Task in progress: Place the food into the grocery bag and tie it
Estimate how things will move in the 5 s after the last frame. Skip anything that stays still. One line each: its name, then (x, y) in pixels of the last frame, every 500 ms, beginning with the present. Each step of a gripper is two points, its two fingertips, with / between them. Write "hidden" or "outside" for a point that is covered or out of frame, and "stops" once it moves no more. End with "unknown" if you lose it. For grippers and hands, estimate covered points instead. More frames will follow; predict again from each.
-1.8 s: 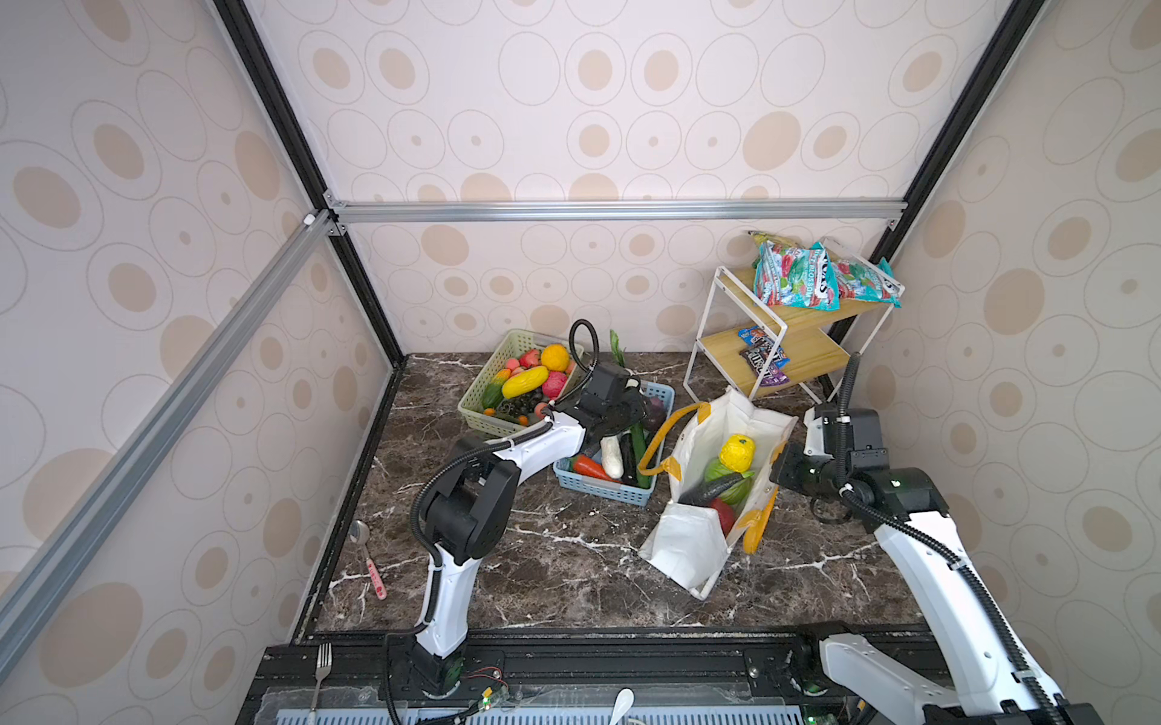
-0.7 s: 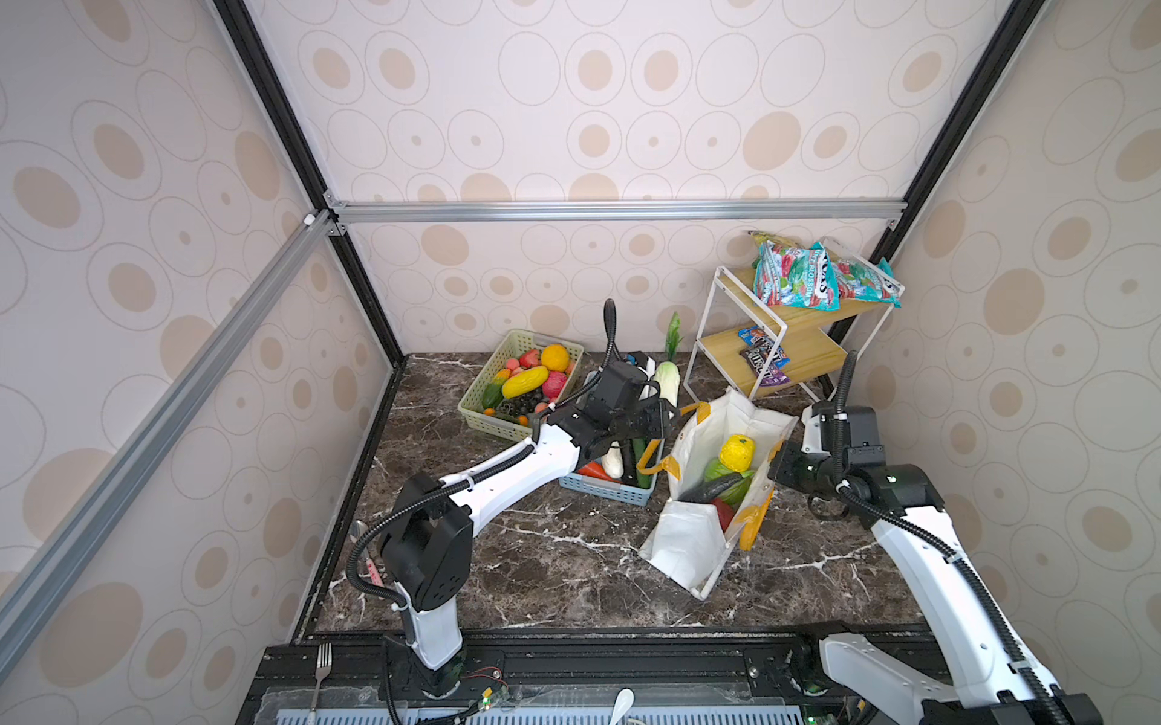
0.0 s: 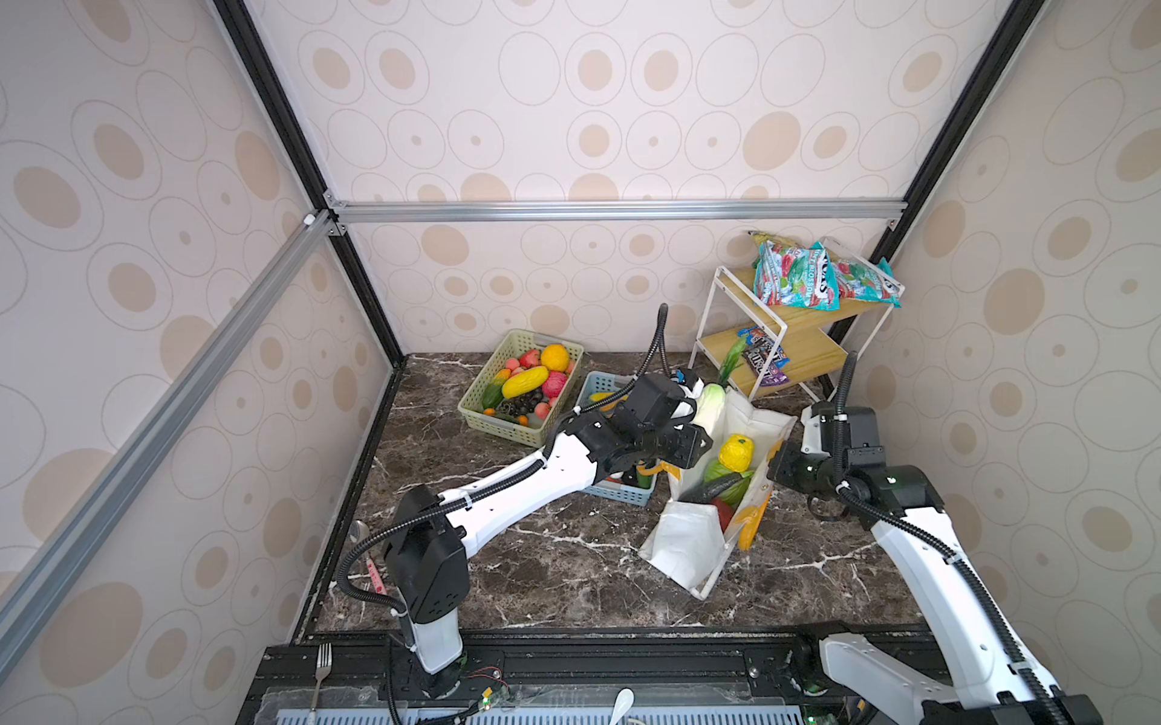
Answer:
white radish with green leaves: (713, 397) (735, 419) (735, 431) hidden hidden (688, 471) stops
left gripper: (691, 424)/(713, 430) (712, 443)/(730, 452) (707, 457)/(724, 469) (693, 474)/(711, 486) (688, 473)/(713, 486) (697, 451)/(721, 462) (655, 415)/(678, 422) (606, 433)/(628, 435) (615, 451)/(639, 453) (615, 456)/(638, 459) (615, 460)/(637, 464)

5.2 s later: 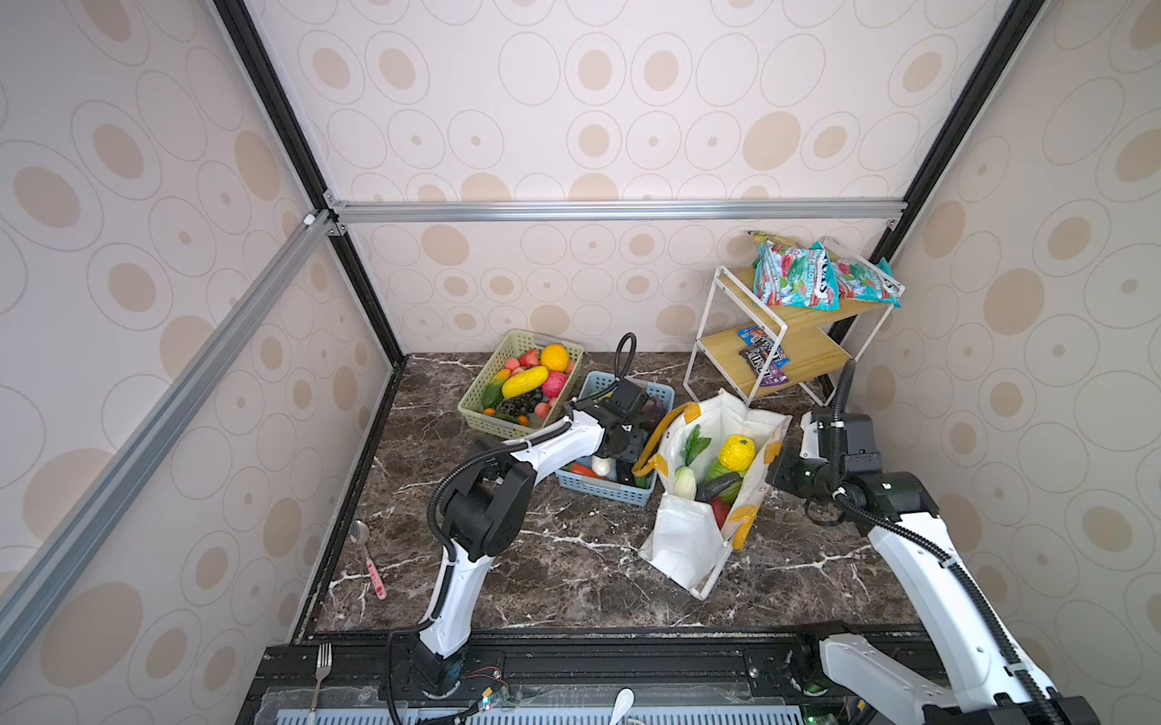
dark purple eggplant with green stem: (626, 457) (626, 457) (624, 457) (626, 455) (632, 442) (639, 424) (644, 408) (646, 402) (649, 398) (655, 398) (664, 402)
left gripper: (615, 460)/(637, 464) (619, 455)/(639, 459) (620, 453)/(639, 457) (620, 449)/(639, 452) (625, 435)/(643, 438) (630, 417)/(649, 420) (636, 401)/(654, 404) (639, 393)/(657, 397) (642, 389)/(660, 393) (648, 389)/(666, 392) (657, 393)/(675, 396)

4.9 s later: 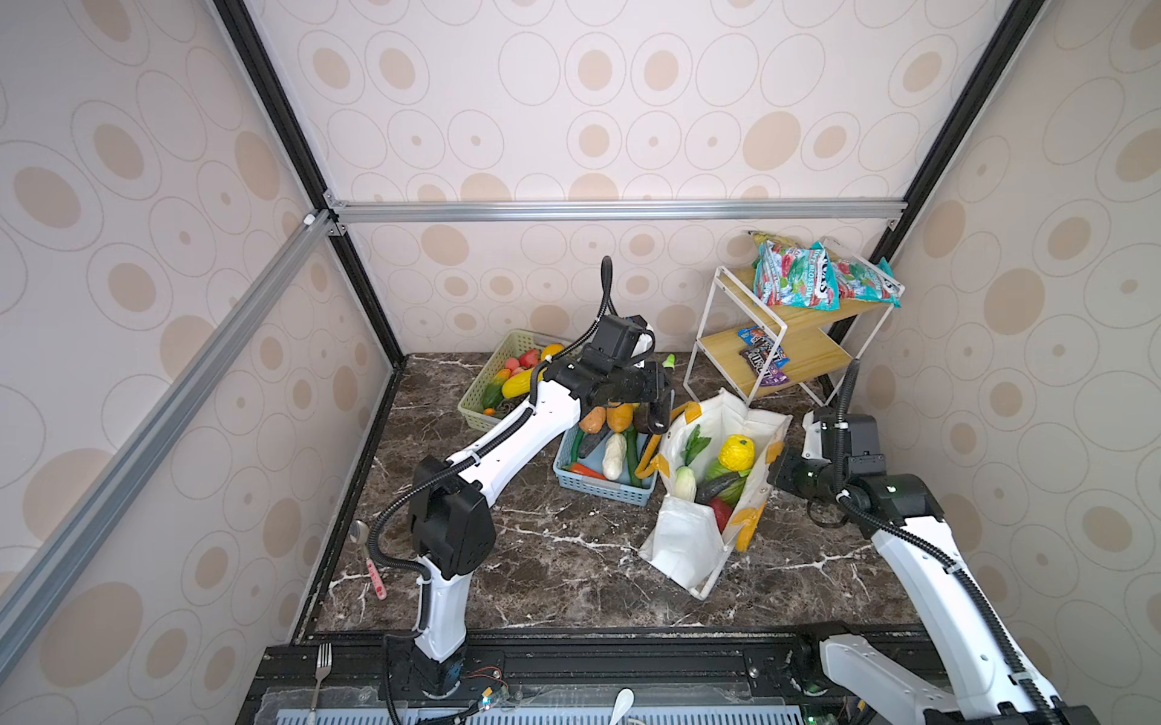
dark purple eggplant with green stem: (662, 401) (672, 405) (690, 414) (706, 432) (711, 455) (706, 477) (704, 487) stops
left gripper: (655, 391)/(673, 395) (665, 396)/(683, 400) (684, 404)/(702, 409) (700, 421)/(718, 426) (705, 444)/(723, 450) (701, 466)/(719, 472) (699, 476)/(722, 482) (705, 460)/(730, 467) (701, 447)/(726, 454) (659, 413)/(683, 418) (609, 397)/(634, 400)

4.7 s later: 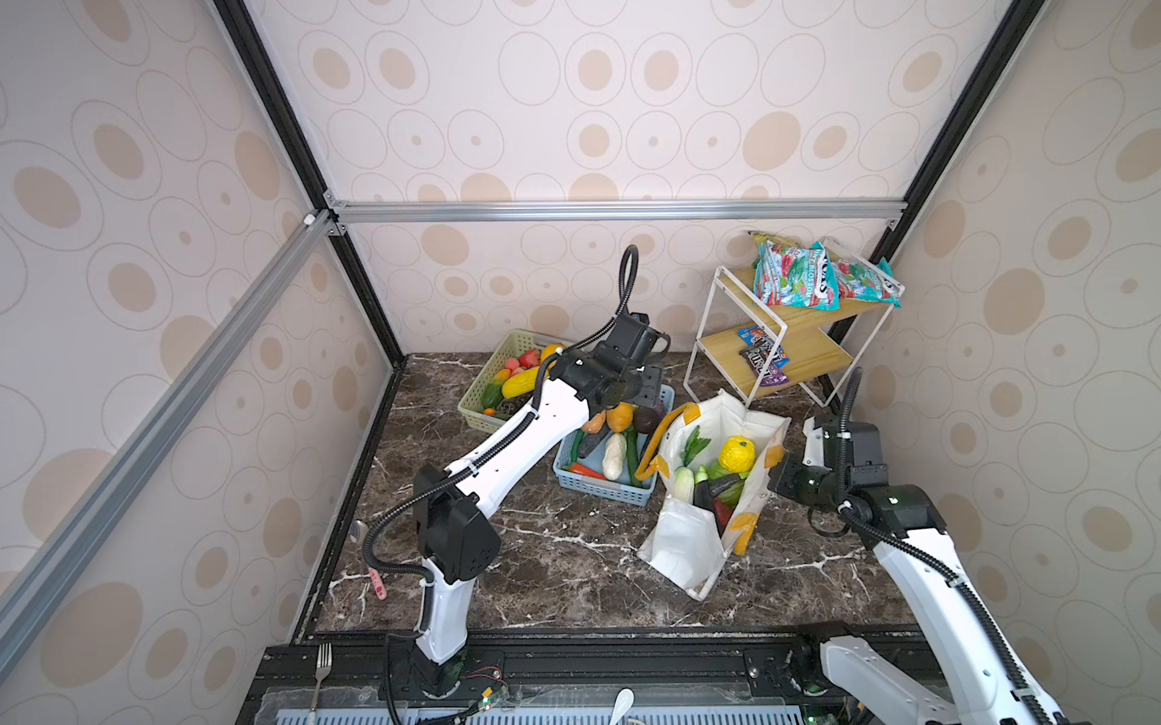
left gripper: (635, 399)/(660, 402) (587, 396)/(611, 399) (539, 393)/(562, 395) (532, 398)/(556, 400) (526, 404)/(549, 405) (521, 411)/(544, 411) stops

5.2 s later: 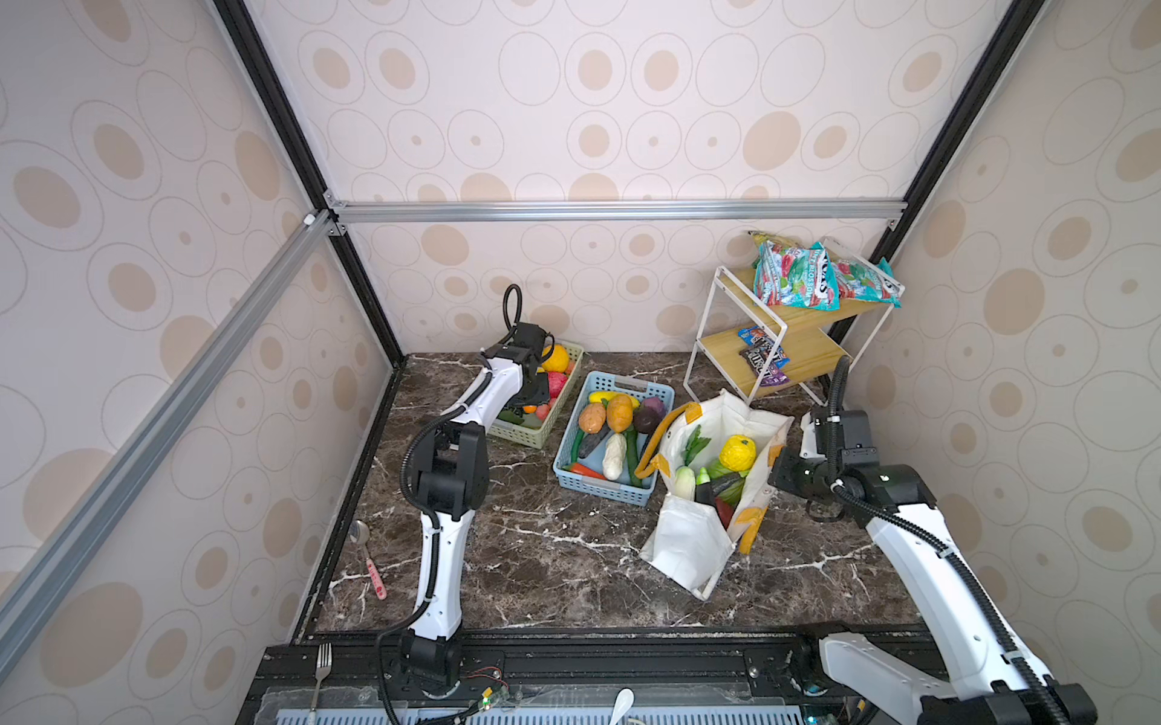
small orange fruit: (530, 410) (550, 400) (570, 390) (576, 415) (573, 457) (573, 457) hidden hidden hidden hidden hidden
left gripper: (522, 408)/(539, 408) (544, 396)/(558, 396) (566, 385)/(578, 384) (583, 387)/(593, 385) (590, 397)/(600, 397) (573, 433)/(591, 435) (568, 453)/(586, 457) (570, 454)/(588, 457) (573, 454)/(590, 457) (575, 452)/(591, 454) (584, 433)/(600, 435)

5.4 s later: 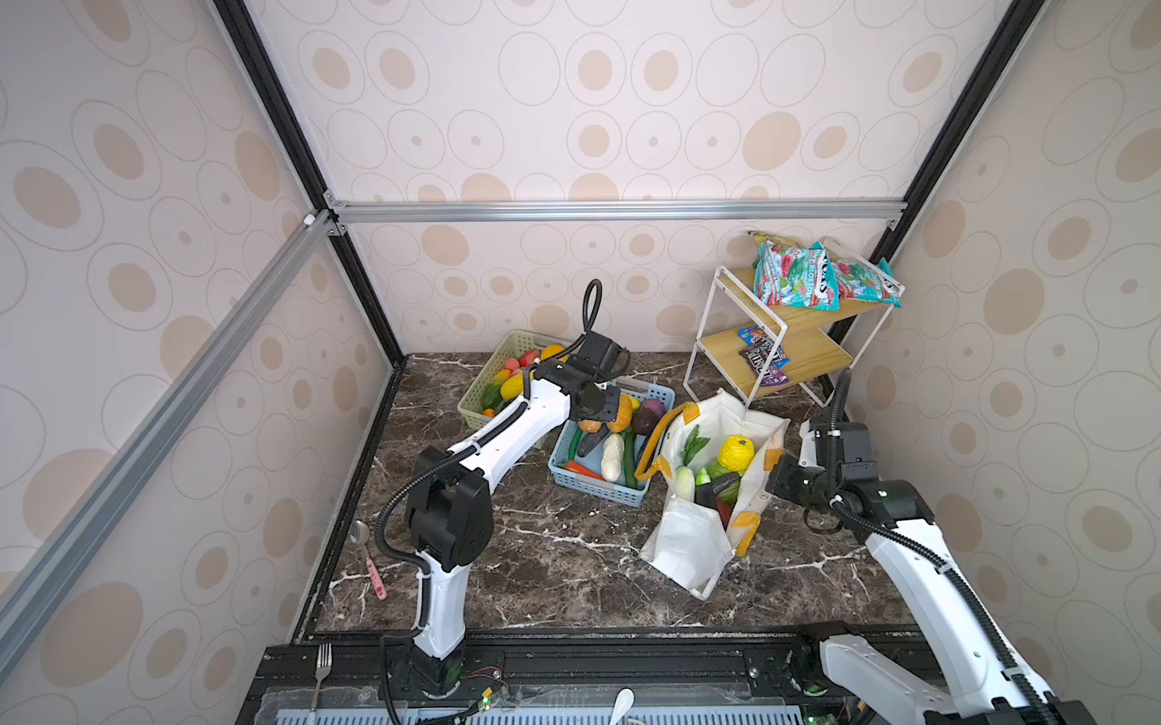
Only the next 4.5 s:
left gripper: (597, 419)/(613, 420) (628, 424)/(644, 426) (660, 430)/(675, 432) (684, 442)/(699, 444) (696, 463)/(712, 466) (694, 459)/(713, 463) (646, 446)/(666, 446) (624, 460)/(642, 455) (631, 471)/(646, 464) (630, 459)/(641, 454)

